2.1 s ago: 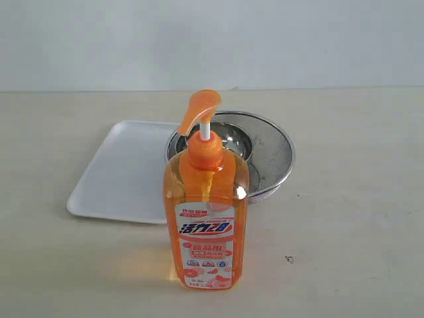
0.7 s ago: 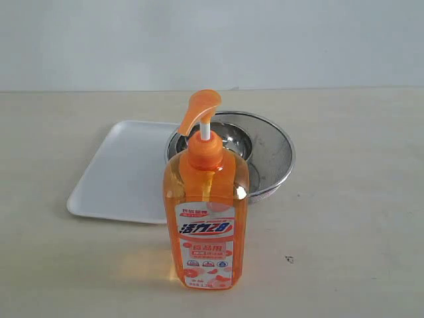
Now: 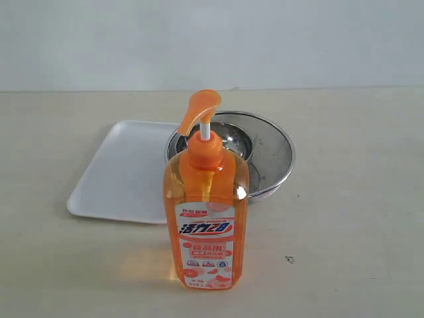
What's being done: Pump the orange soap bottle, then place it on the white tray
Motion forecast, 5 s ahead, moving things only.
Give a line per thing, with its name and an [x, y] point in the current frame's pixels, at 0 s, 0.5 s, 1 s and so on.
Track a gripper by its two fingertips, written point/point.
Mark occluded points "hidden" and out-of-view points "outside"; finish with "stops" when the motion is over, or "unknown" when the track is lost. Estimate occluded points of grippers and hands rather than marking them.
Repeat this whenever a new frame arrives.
orange soap pump bottle: [206, 205] [206, 205] [206, 205] [206, 205] [206, 205] [206, 205] [206, 205] [206, 205] [196, 210] [184, 215] [184, 215]
robot's right gripper: outside [389, 160]/[389, 160] [304, 197]/[304, 197] [282, 226]/[282, 226] [269, 227]/[284, 193] [267, 219]/[284, 189] [269, 224]/[285, 191] [231, 246]/[248, 199] [220, 211]/[238, 165] [216, 239]/[223, 183] [199, 247]/[210, 189]

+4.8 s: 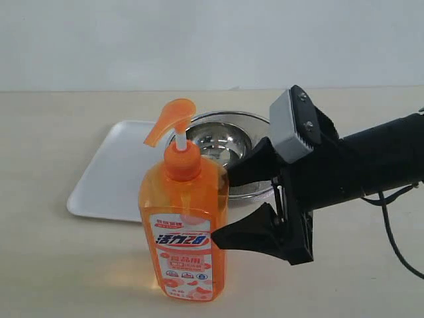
orange soap pump bottle: [184, 215] [184, 215] [184, 215] [185, 214] [186, 211] [217, 170] [255, 119] [293, 68] [375, 42] [376, 61] [334, 92]
robot's right gripper: [214, 236]/[223, 181] [178, 244]/[194, 184] [167, 228]/[191, 177] [169, 225]/[190, 181] [175, 225]/[195, 180] [178, 222]/[197, 175] [193, 192]/[213, 137] [263, 53]/[311, 7] outside [353, 23]/[413, 2] [306, 70]/[352, 47]

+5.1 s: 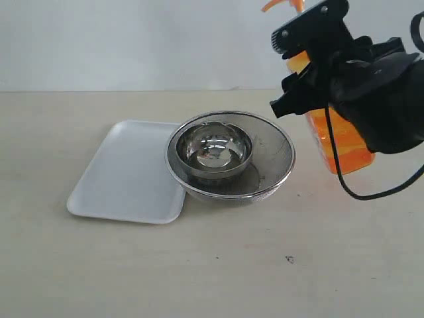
orange soap pump bottle: [325, 98] [316, 110] [313, 115] [313, 115] [313, 115] [314, 114] [316, 114] [317, 113] [318, 113] [316, 113] [312, 113]
robot's left gripper: outside outside outside outside outside outside outside outside outside outside [264, 0]/[266, 1]
robot's right gripper: [295, 81]/[338, 57] [283, 103]/[322, 79] [284, 102]/[322, 79] [284, 102]/[322, 79] [284, 102]/[322, 79] [286, 102]/[325, 79] [287, 101]/[327, 79] [290, 99]/[330, 77] [290, 99]/[330, 78] [287, 101]/[327, 79] [282, 102]/[321, 80]

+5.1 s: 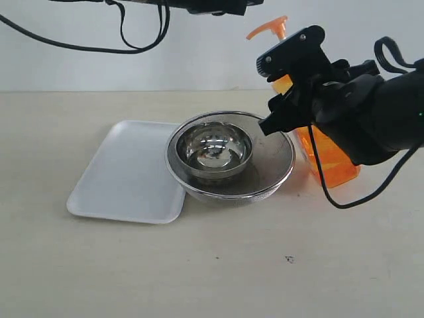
robot's left gripper: outside outside [242, 2]/[243, 3] outside/[252, 0] [268, 21]/[269, 21] [262, 16]/[264, 17] [263, 17]/[265, 18] [267, 23]/[268, 24] [266, 26]/[268, 26] [266, 26]/[268, 27] [266, 32]/[268, 33]
robot's right gripper: [282, 102]/[320, 80] [277, 107]/[313, 82] [276, 109]/[312, 84] [274, 111]/[309, 85] stops

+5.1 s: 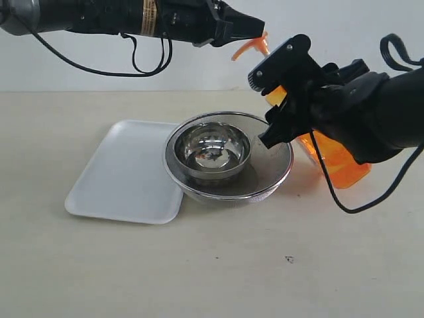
robot's left gripper: [266, 33]/[268, 34] [266, 34]/[268, 34] [268, 38]/[269, 39] [267, 41]/[269, 42] [267, 41]/[268, 42] [273, 19]/[274, 20] outside [245, 13]/[246, 14] [253, 28]/[254, 29] [254, 40]/[256, 41] [256, 41]/[258, 42]

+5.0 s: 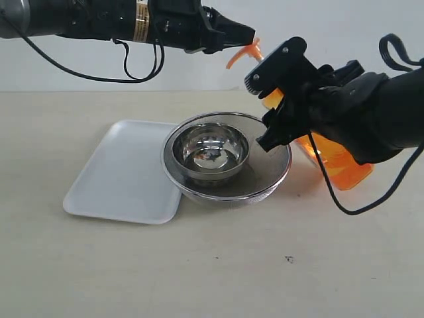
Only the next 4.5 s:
orange soap pump bottle: [308, 123] [314, 127] [308, 128] [312, 123] [319, 90] [283, 48] [183, 35] [112, 48] [111, 89] [111, 109]
robot's left gripper: [256, 41]/[258, 42] [255, 52]/[257, 53] [259, 74]/[260, 75] outside outside outside outside outside outside outside
robot's right gripper: [270, 117]/[303, 89] [274, 118]/[306, 90] [267, 119]/[300, 92] [274, 114]/[308, 88] [295, 63]/[337, 32] [236, 2]/outside outside [70, 7]/outside [74, 66]/[116, 47] [81, 96]/[119, 77]

